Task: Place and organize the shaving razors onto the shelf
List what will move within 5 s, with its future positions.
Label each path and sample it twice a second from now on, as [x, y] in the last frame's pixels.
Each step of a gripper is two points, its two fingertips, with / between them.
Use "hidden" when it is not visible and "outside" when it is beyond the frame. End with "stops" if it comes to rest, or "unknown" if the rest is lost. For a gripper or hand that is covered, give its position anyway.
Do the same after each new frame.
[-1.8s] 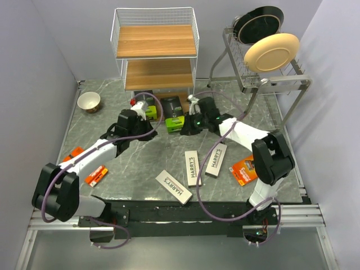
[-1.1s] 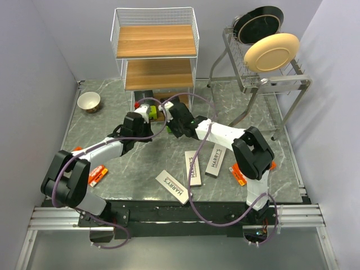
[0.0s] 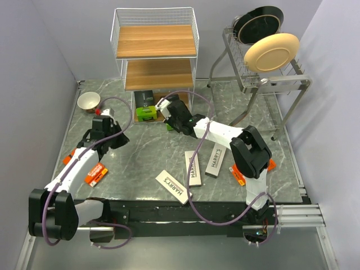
black and green razor box: [173, 113] [172, 113] [170, 106] [170, 105] [170, 104] [170, 103] stops
robot's left gripper: [128, 140]/[128, 140] [123, 137]/[123, 137] [123, 138]/[123, 138] [124, 138]/[124, 138] [123, 140]/[138, 134] [144, 132]/[159, 129] [165, 114]/[165, 114] [163, 113]/[163, 113] [160, 116]/[160, 116] [160, 112]/[160, 112] [150, 119]/[150, 119]
robot's right gripper: [177, 123]/[177, 123] [177, 126]/[177, 126] [176, 115]/[176, 115] [179, 115]/[179, 115] [182, 132]/[194, 120] [189, 139]/[202, 131] [197, 135]/[208, 129] [201, 136]/[213, 131] stops

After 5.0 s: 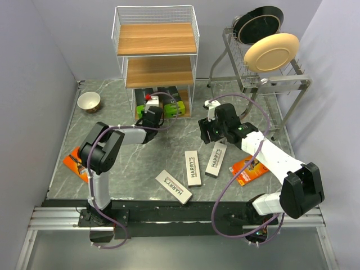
robot's left gripper: [150, 119]/[150, 119] [162, 117]/[162, 117] [155, 109]/[155, 109] [139, 114]/[139, 114] [155, 109]/[155, 109] [158, 106]/[158, 106] [164, 105]/[164, 105] [161, 114]/[161, 114] [162, 123]/[162, 123] [159, 127]/[159, 127] [153, 131]/[153, 131]
robot's right gripper: [202, 137]/[213, 132] [202, 137]/[213, 132] [201, 136]/[212, 131] [201, 136]/[212, 130] [201, 136]/[212, 131] [203, 136]/[214, 131] [204, 137]/[215, 132] [190, 126]/[203, 125] [176, 113]/[182, 118] [169, 109]/[172, 113] [169, 110]/[173, 115]

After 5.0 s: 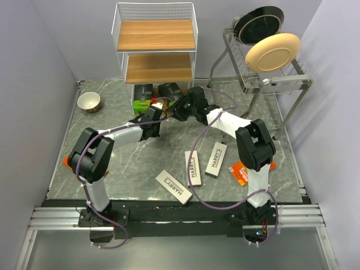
robot's left gripper: [154, 131]/[154, 131] [155, 128]/[155, 128] [153, 128]/[153, 128] [149, 130]/[149, 130] [142, 124]/[142, 124] [142, 126]/[142, 126] [143, 129]/[143, 129] [143, 130]/[143, 130] [147, 125]/[147, 125] [160, 116]/[160, 116] [159, 114]/[159, 114]
robot's right gripper: [169, 110]/[173, 115] [175, 105]/[181, 112] [176, 100]/[183, 109] [179, 107]/[183, 113] [186, 111]/[190, 116] [185, 110]/[188, 115] [185, 111]/[188, 116] [183, 109]/[185, 114] [183, 113]/[183, 113] [182, 114]/[182, 114] [173, 118]/[173, 118]

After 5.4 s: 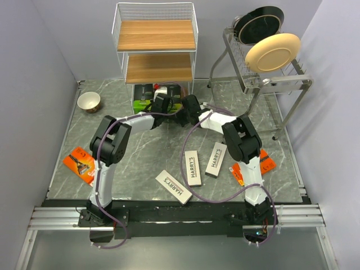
robot's left gripper: [160, 111]/[160, 111] [163, 108]/[163, 108] [167, 107]/[167, 107] [160, 115]/[160, 115] [150, 128]/[156, 129] [160, 151]/[170, 162] [162, 163]/[158, 182] [122, 125]/[139, 136] [83, 123]/[107, 124] [83, 124]/[106, 123] [82, 124]/[104, 122]
robot's right gripper: [174, 118]/[174, 118] [177, 118]/[177, 118] [181, 116]/[181, 116] [179, 110]/[180, 113] [178, 103]/[185, 112] [198, 144]/[211, 139] [206, 155]/[218, 143] [182, 185]/[189, 168] [177, 196]/[188, 182] [176, 198]/[188, 182] [176, 203]/[188, 189]

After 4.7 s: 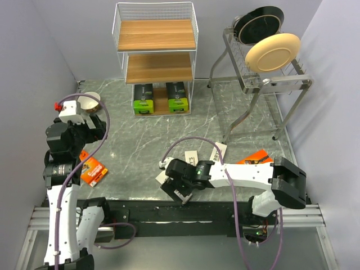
white Harry's razor box: [174, 187] [174, 187] [173, 186] [172, 172] [173, 101] [174, 76] [175, 65] [175, 67] [175, 69] stops
robot's left gripper: [82, 124]/[104, 122] [81, 125]/[103, 122] [83, 126]/[104, 124] [85, 126]/[106, 123] [86, 124]/[107, 121] [84, 125]/[104, 120] [86, 126]/[105, 121] stops
robot's right gripper: [175, 200]/[187, 184] [176, 205]/[187, 191] [179, 201]/[188, 191] [174, 190]/[181, 181] [175, 119]/[186, 113] [171, 85]/[182, 81] [172, 76]/[182, 73] [171, 75]/[187, 70] [172, 78]/[189, 73] [188, 82]/[188, 82] [183, 85]/[183, 85]

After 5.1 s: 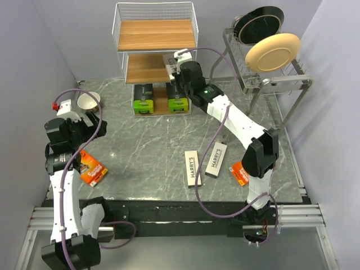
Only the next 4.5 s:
white Harry's razor box: [193, 168] [193, 168] [193, 168] [193, 168] [193, 168] [181, 163] [171, 156] [171, 155] [171, 156] [172, 149]
metal dish rack with plates: [262, 73] [262, 73] [263, 73] [265, 75] [267, 76] stops
robot's left gripper: [87, 127]/[105, 122] [88, 127]/[106, 122] [139, 139]/[154, 142] [174, 169]/[190, 173] [185, 168]/[202, 172] [176, 174]/[190, 176] [159, 161]/[172, 165] [157, 158]/[169, 164] [160, 160]/[171, 167] [159, 157]/[167, 162]
robot's right gripper: [180, 82]/[180, 82] [176, 80]/[176, 80] [198, 122]/[212, 118] [222, 115]/[237, 115] [224, 124]/[242, 125] [222, 122]/[240, 124] [219, 120]/[236, 121] [218, 116]/[235, 118] [217, 115]/[234, 117] [219, 110]/[237, 112]

